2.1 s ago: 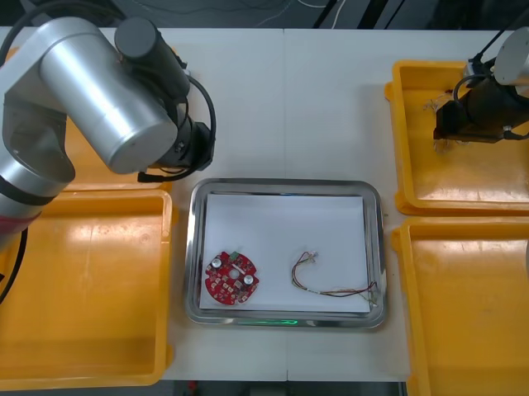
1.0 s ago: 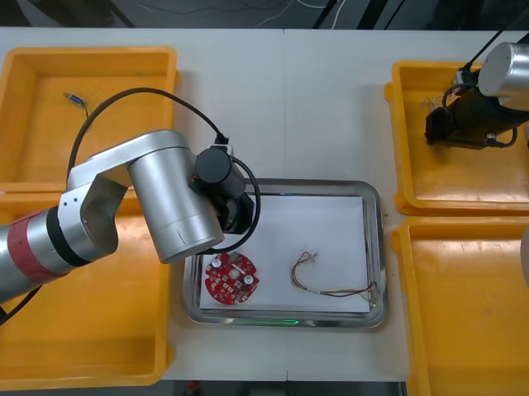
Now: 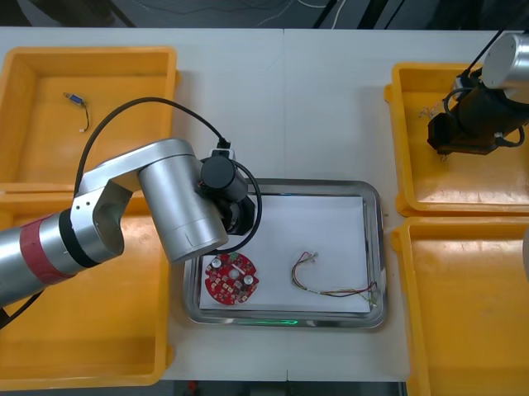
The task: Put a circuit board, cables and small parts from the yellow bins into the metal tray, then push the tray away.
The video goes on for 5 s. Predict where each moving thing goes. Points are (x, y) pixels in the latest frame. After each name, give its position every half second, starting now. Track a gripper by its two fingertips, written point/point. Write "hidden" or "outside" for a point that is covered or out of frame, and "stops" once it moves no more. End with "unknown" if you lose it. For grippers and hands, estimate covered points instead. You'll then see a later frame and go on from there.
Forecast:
white twisted cable: (444, 130) (461, 132) (480, 147) (480, 162) stops
robot's left gripper: (238, 218)/(221, 217) (241, 217)/(215, 215) (238, 201)/(209, 201) (223, 156)/(191, 158) (160, 100)/(128, 108) (115, 81)/(86, 89) (89, 81)/(63, 93) (72, 81)/(49, 96) (78, 81)/(57, 97) (86, 85)/(67, 100) (87, 88)/(69, 103)
robot's right gripper: (440, 154)/(440, 154) (469, 151)/(469, 151) (495, 163)/(496, 163) (491, 170)/(510, 173) (493, 162)/(513, 164) (489, 149)/(509, 149) (478, 146)/(496, 142) (467, 157)/(483, 151) (464, 156)/(479, 150) (465, 164)/(480, 158) (463, 167)/(478, 161)

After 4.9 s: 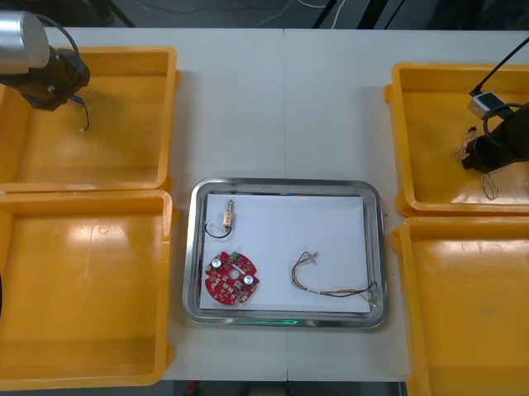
small blue part with black wire: (79, 106) (79, 106) (78, 107) (76, 108) (74, 109) (79, 113) (73, 108) (86, 106) (99, 110) (116, 113) (134, 116)
white twisted cable: (481, 163) (483, 161) (492, 152) (512, 130) (502, 97) (457, 105) (387, 158) (339, 192) (338, 210) (334, 214) (331, 219)
robot's left gripper: (86, 86)/(69, 101) (90, 86)/(71, 99) (89, 96)/(70, 108) (84, 100)/(75, 106) (82, 102)/(76, 106) (87, 109)/(81, 113) (82, 105)/(74, 108) (98, 101)/(89, 103) (113, 106)/(103, 107) (145, 112)/(135, 113) (153, 113)/(143, 114)
robot's right gripper: (463, 167)/(478, 161) (471, 164)/(471, 164) (485, 154)/(485, 154) (512, 131)/(513, 131) (496, 98)/(497, 97) (451, 110)/(451, 109) (385, 158)/(385, 157) (334, 193)/(334, 192) (335, 209)/(335, 209) (337, 217)/(337, 217) (324, 215)/(324, 214)

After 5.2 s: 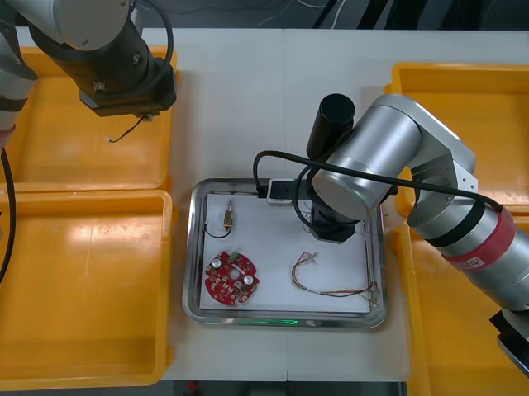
small blue part with black wire: (141, 117) (141, 117) (141, 118) (143, 118) (164, 122) (185, 150) (198, 183) hidden hidden hidden hidden
robot's left gripper: (154, 113)/(143, 114) (154, 113)/(144, 114) (156, 114)/(145, 115) (156, 114)/(146, 115) (177, 117)/(167, 119) (201, 140)/(191, 141) (222, 181)/(213, 180) (243, 203)/(234, 203) (249, 220)/(241, 219) (254, 220)/(238, 218) (259, 218)/(233, 216)
robot's right gripper: (323, 217)/(323, 216) (321, 230)/(324, 204) (327, 214)/(332, 186) (348, 177)/(361, 148) (442, 166)/(467, 148) (522, 187)/outside outside (525, 233)/outside outside outside (521, 243)/outside

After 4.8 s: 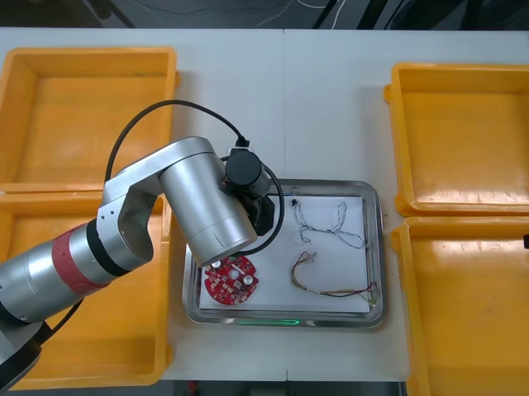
robot's left gripper: (260, 219)/(233, 217) (259, 215)/(232, 214) (240, 202)/(213, 204) (182, 183)/(154, 186) (112, 178)/(79, 180) (58, 150)/(22, 155) (35, 166)/outside (41, 173)/(7, 173) (41, 180)/(8, 181) stops
robot's right gripper: (525, 243)/outside (519, 241)/outside (519, 240)/outside (495, 227)/(526, 225) (431, 235)/(456, 218) (371, 270)/(387, 242) (314, 305)/(323, 271) (297, 321)/(303, 289) (296, 328)/(300, 297) (286, 328)/(291, 298) (279, 333)/(284, 303)

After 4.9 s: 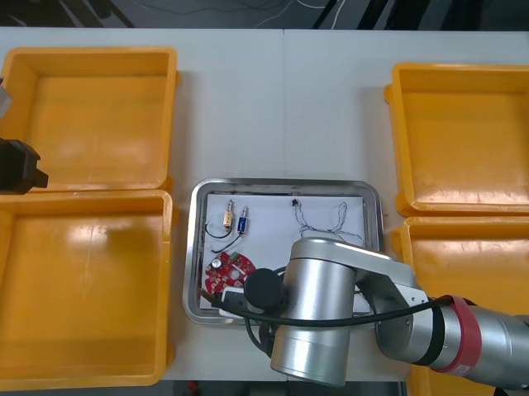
small gold part with black wire: (223, 220) (223, 220) (223, 220) (223, 220) (223, 220) (223, 218) (222, 217) (221, 204) (222, 190) (226, 171) (231, 151)
small blue part with black wire: (236, 229) (236, 229) (236, 229) (236, 229) (236, 228) (236, 227) (236, 225) (235, 212) (235, 197) (239, 177) (243, 157)
white twisted cable: (327, 225) (327, 225) (327, 225) (327, 225) (327, 225) (326, 223) (326, 222) (324, 206) (324, 190) (326, 171) (329, 152)
metal tray: (284, 252) (284, 252) (284, 252) (284, 252) (284, 252) (283, 250) (283, 248) (283, 232) (284, 214) (288, 194) (293, 173)
round red circuit board: (231, 278) (231, 278) (231, 278) (231, 278) (231, 278) (231, 276) (230, 275) (231, 261) (232, 245) (236, 223) (241, 202)
multicoloured cable: (331, 280) (331, 280) (331, 280) (331, 280) (330, 280) (330, 279) (329, 277) (329, 259) (330, 241) (332, 219) (335, 198)
robot's right gripper: (283, 331)/(288, 302) (276, 339)/(279, 309) (276, 335)/(280, 306) (278, 333)/(281, 303) (281, 332)/(284, 303) (281, 321)/(282, 312) (279, 321)/(280, 312) (282, 311)/(282, 302) (283, 282)/(283, 274) (287, 259)/(287, 252) (293, 233)/(293, 226)

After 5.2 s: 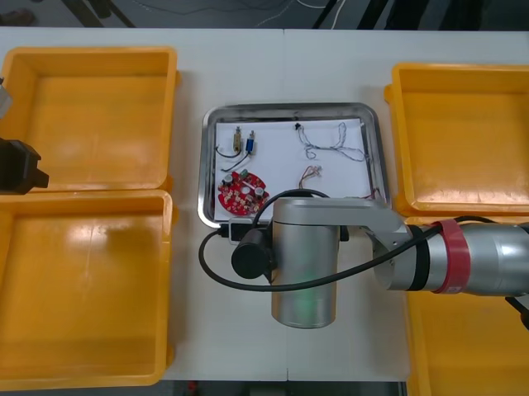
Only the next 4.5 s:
small gold part with black wire: (233, 144) (230, 129) (226, 115) (224, 100) (230, 87) (236, 73) stops
small blue part with black wire: (245, 149) (241, 135) (238, 120) (236, 105) (241, 92) (247, 78) stops
white twisted cable: (330, 144) (325, 128) (320, 111) (317, 96) (321, 85) (326, 73) stops
metal tray: (294, 164) (290, 148) (286, 131) (284, 115) (289, 103) (293, 90) stops
round red circuit board: (242, 193) (240, 177) (237, 161) (236, 146) (241, 131) (246, 116) stops
multicoloured cable: (336, 189) (331, 172) (327, 155) (324, 138) (328, 125) (332, 111) stops
robot's right gripper: (292, 226)/(292, 219) (282, 207)/(282, 201) (280, 191)/(280, 184) (283, 172)/(283, 166) (288, 151)/(288, 145) (291, 142)/(291, 137) (291, 149)/(291, 125) (291, 155)/(294, 127) (314, 189)/(322, 158) (355, 182)/(375, 153)

